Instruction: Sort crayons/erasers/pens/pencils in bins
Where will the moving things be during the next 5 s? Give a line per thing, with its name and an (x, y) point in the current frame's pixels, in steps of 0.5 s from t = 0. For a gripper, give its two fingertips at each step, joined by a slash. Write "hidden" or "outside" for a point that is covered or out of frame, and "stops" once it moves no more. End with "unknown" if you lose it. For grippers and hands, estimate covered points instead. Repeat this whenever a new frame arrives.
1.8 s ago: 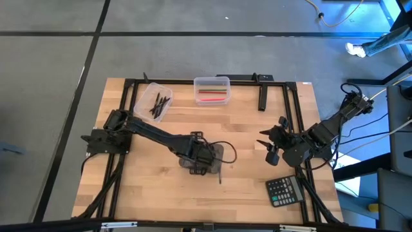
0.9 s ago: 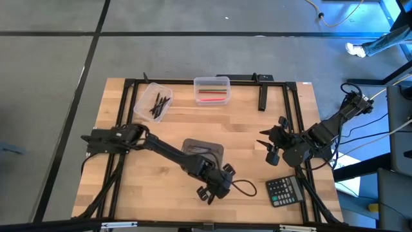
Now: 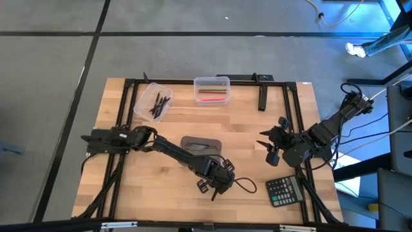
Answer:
dark gray plastic bin with pens: (200, 152) (201, 149) (204, 143) stops
robot's left gripper: (223, 176)/(219, 179) (223, 173)/(220, 176) (221, 176)/(220, 177) (223, 178)/(222, 179) (224, 164)/(224, 164) (211, 140)/(211, 141) (199, 143)/(199, 143) (203, 141)/(203, 144) (203, 131)/(203, 135) (189, 123)/(189, 128) (171, 116)/(172, 120)
robot's right gripper: (257, 141)/(260, 134) (258, 142)/(260, 135) (258, 142)/(260, 135) (258, 142)/(260, 135) (258, 143)/(260, 135) (259, 144)/(261, 136) (261, 143)/(263, 136) (261, 143)/(263, 136) (260, 136)/(263, 129) (239, 150)/(239, 141) (251, 135)/(251, 126)

